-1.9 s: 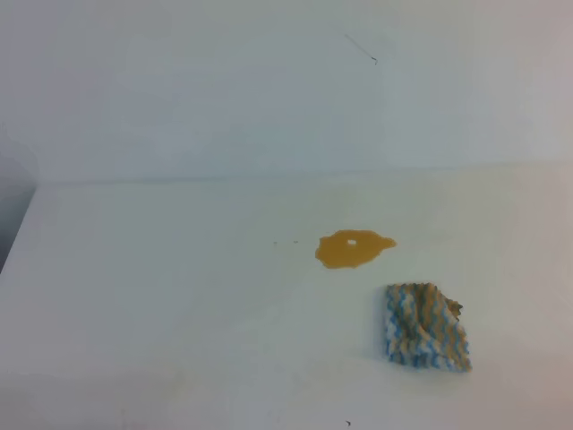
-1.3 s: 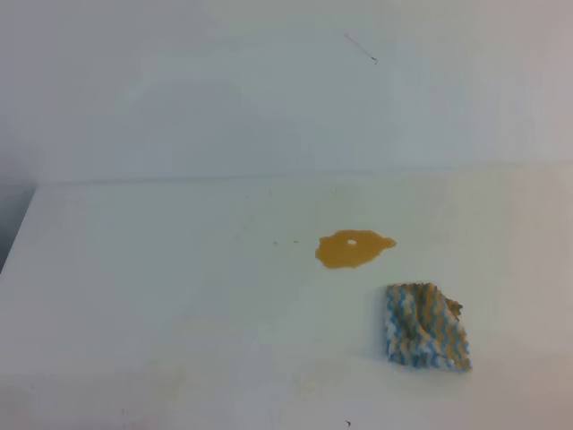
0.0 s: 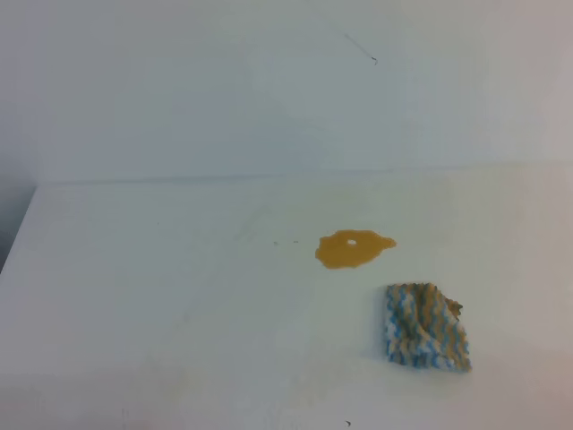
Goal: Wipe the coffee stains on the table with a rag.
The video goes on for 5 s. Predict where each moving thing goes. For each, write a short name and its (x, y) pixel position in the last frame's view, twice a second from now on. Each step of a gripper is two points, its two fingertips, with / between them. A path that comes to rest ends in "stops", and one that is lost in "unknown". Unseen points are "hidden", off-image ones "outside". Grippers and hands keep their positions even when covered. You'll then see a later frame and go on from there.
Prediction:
blue and orange zigzag rag: (425, 327) (425, 327) (425, 327) (425, 327) (425, 327) (425, 327) (425, 327) (425, 327) (425, 328) (406, 231) (405, 230)
robot's right gripper: outside outside outside outside outside outside (433, 299)/(495, 261) (412, 318)/(471, 284) (412, 328)/(440, 309) (408, 231)/(408, 231) (407, 206)/(407, 206)

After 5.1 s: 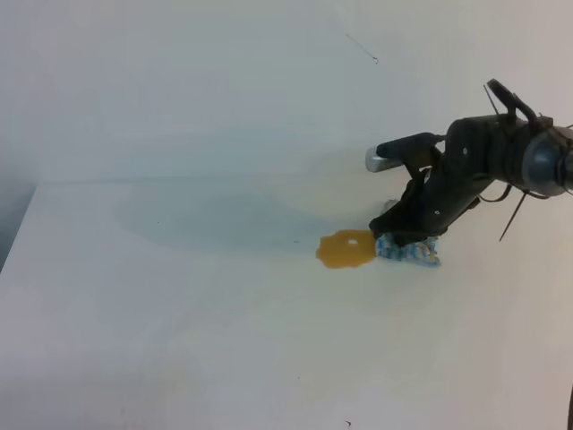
blue and orange zigzag rag: (406, 236) (305, 260) (358, 239) (359, 244) (390, 254) (457, 107) (423, 287) (420, 292) (417, 298) (415, 303) (415, 303)
robot's right gripper: (396, 213)/(396, 213) (322, 237)/(322, 237) (387, 221)/(387, 221) (304, 269)/(304, 269) (379, 236)/(379, 236) (440, 123)/(440, 123) (416, 255)/(418, 255) (385, 263)/(433, 245) (520, 122)/(535, 115) outside outside

